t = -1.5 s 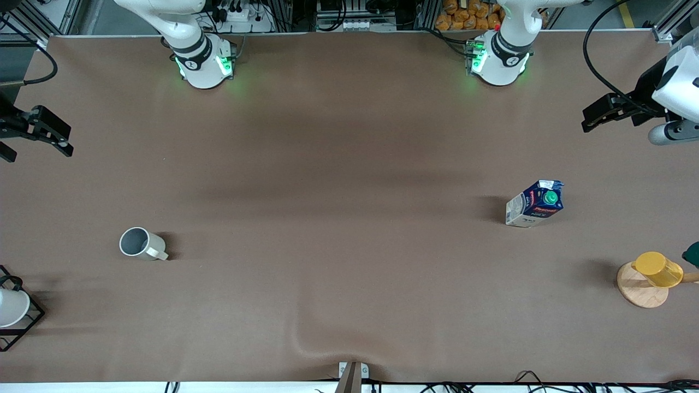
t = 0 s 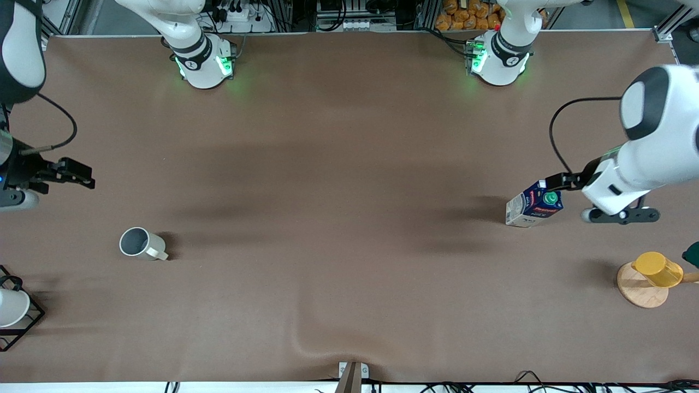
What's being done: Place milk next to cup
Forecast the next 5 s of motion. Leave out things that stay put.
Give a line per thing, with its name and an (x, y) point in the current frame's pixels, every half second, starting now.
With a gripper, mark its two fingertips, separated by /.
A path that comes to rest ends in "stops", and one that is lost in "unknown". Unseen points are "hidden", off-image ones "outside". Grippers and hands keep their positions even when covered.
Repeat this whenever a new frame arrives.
white mug: (142, 243) (142, 243) (142, 243) (142, 243) (143, 243) (145, 243) (152, 244) (175, 235) (250, 225) (331, 218) (363, 210)
blue and white milk carton: (534, 204) (534, 204) (534, 204) (534, 204) (534, 205) (535, 206) (537, 203) (537, 201) (519, 195) (507, 189) (505, 187)
robot's left gripper: (550, 189)/(588, 188) (535, 197)/(570, 196) (530, 199)/(564, 199) (530, 198)/(563, 198) (533, 194)/(557, 194) (539, 196)/(553, 196) (544, 192)/(560, 192) (544, 187)/(561, 188) (531, 180)/(548, 181) (510, 170)/(527, 171) (512, 169)/(529, 169)
robot's right gripper: (49, 189)/(92, 184) (50, 214)/(87, 206) (66, 228)/(99, 220) (97, 238)/(126, 227) (98, 248)/(126, 235) (113, 253)/(130, 246) (132, 245)/(133, 245) (149, 232)/(151, 232) (232, 220)/(233, 221) (323, 213)/(324, 213) (351, 203)/(353, 203)

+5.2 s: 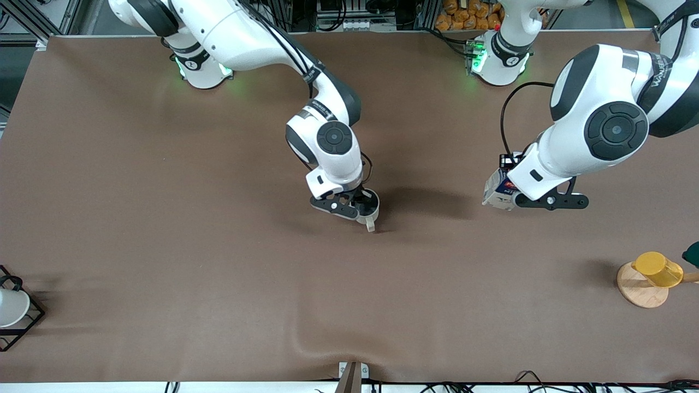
blue and white milk carton: (505, 187) (482, 178) (459, 170) (419, 160) (385, 154) (375, 167) (369, 174) stops
robot's left gripper: (511, 168)/(528, 169) (509, 167)/(526, 167) (460, 151)/(476, 150) (403, 135)/(418, 132) (371, 139)/(386, 137) (363, 151)/(377, 150) (364, 161)/(378, 160) (361, 167)/(375, 166) (356, 167)/(378, 165) (346, 159)/(379, 158) (443, 139)/(484, 129)
robot's right gripper: (351, 201)/(353, 202) (350, 201)/(360, 205) (309, 208)/(338, 219) (247, 206)/(282, 213) (151, 205)/(189, 207) (12, 168)/(57, 170) (14, 152)/(60, 148) (33, 183)/(77, 178) (42, 175)/(85, 170) (49, 175)/(92, 169) (51, 175)/(94, 169)

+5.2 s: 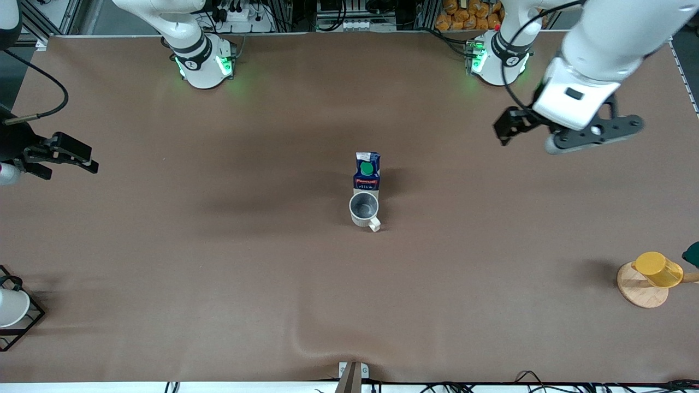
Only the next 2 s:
robot's left gripper: (502, 142)/(546, 132) (543, 149)/(587, 138) (577, 140)/(620, 127) (585, 130)/(629, 119) (583, 129)/(626, 119)
robot's right gripper: (52, 175)/(95, 169) (57, 171)/(100, 164) (47, 168)/(92, 163) (42, 166)/(88, 162) (42, 159)/(89, 155)

